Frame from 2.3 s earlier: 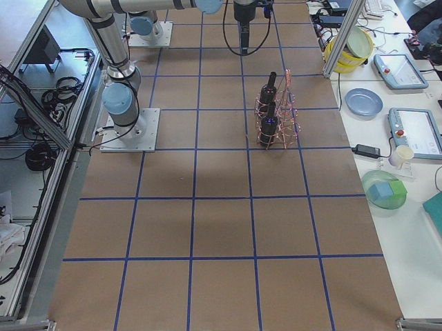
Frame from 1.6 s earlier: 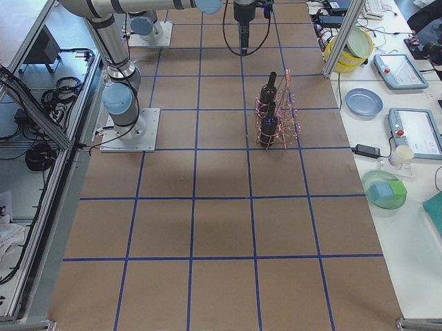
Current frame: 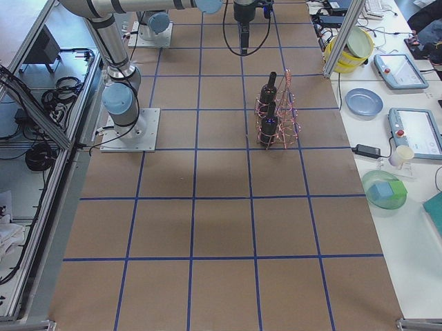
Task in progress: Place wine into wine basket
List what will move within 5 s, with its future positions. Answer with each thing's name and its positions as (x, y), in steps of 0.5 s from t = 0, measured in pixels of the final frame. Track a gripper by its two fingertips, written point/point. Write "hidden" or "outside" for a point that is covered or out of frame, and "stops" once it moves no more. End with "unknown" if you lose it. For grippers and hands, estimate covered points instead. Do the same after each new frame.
robot's left gripper: outside outside outside outside outside outside outside outside outside outside (223, 9)/(224, 12)

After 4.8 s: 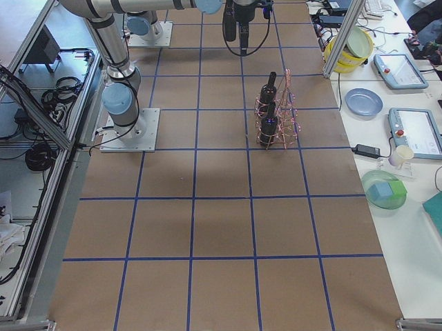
dark wine bottle: (230, 23) (218, 37) (213, 40) (209, 43) (208, 44) stops
robot's left gripper: (228, 2)/(229, 5) (216, 17)/(217, 20) (212, 23)/(212, 27) (208, 24)/(209, 28) (209, 23)/(209, 27) (208, 24)/(208, 28) (208, 25)/(208, 29) (208, 26)/(208, 30) (208, 25)/(208, 30) (215, 10)/(217, 20) outside

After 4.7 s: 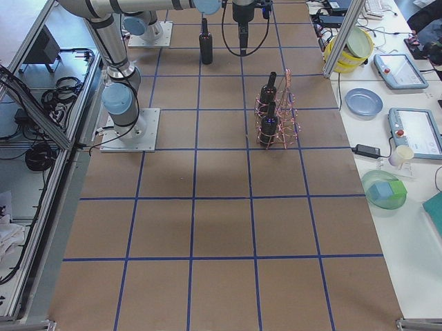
dark wine bottle: (206, 45) (206, 45) (206, 45) (206, 45) (206, 45) (206, 45) (206, 45) (206, 45) (207, 44) (210, 46) (219, 52)
robot's left gripper: outside/(223, 9) outside outside outside outside outside outside outside outside stops
robot's right gripper: (243, 41)/(243, 54) (238, 43)/(238, 56) (227, 29)/(228, 40) (214, 20)/(214, 29) (216, 10)/(215, 21) (209, 13)/(207, 23) (207, 20)/(207, 30) (205, 23)/(206, 32) (205, 28)/(205, 32) (210, 24)/(209, 28) (220, 18)/(220, 22)

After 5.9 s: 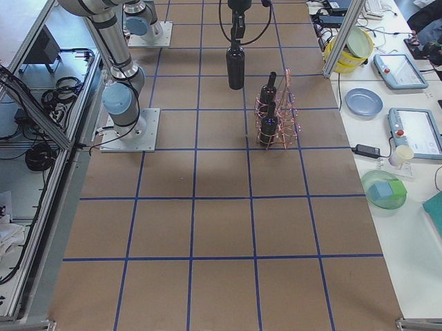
dark wine bottle: (235, 65) (247, 74) (259, 81) (271, 88) (273, 92) (272, 97) (271, 101) (270, 106) (269, 108) stops
robot's right gripper: (236, 39)/(237, 45) (253, 54)/(254, 59) (264, 61)/(266, 67) (273, 66)/(275, 71) (275, 70)/(277, 76) (273, 73)/(275, 78) (273, 78)/(275, 83) (273, 83)/(275, 88) (272, 90)/(274, 95) (272, 87)/(275, 96) (267, 64)/(272, 78)

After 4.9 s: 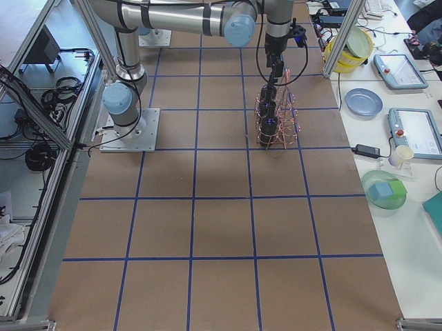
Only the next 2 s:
robot's right gripper: (269, 68)/(274, 82) (246, 38)/(250, 52) (232, 28)/(234, 42) (226, 33)/(228, 46) (234, 33)/(236, 46)

